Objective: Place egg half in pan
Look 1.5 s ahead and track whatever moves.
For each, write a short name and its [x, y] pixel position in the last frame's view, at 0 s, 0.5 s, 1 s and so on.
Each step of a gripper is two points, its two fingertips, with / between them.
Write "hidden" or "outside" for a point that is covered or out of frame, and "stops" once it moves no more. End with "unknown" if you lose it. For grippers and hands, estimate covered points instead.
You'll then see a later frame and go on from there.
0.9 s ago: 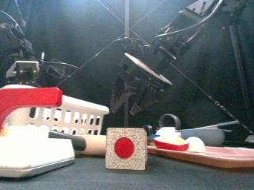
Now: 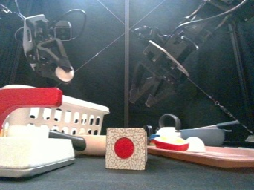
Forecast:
toy egg half: [64, 74] [91, 88] [102, 114] [102, 134]
left gripper: [70, 70]/[65, 82] [96, 85]/[88, 94] [108, 115]/[98, 117] [107, 115]/[102, 122]
right gripper: [132, 102]/[148, 106] [142, 96]/[156, 101] [146, 96]/[160, 100] [146, 97]/[160, 100]

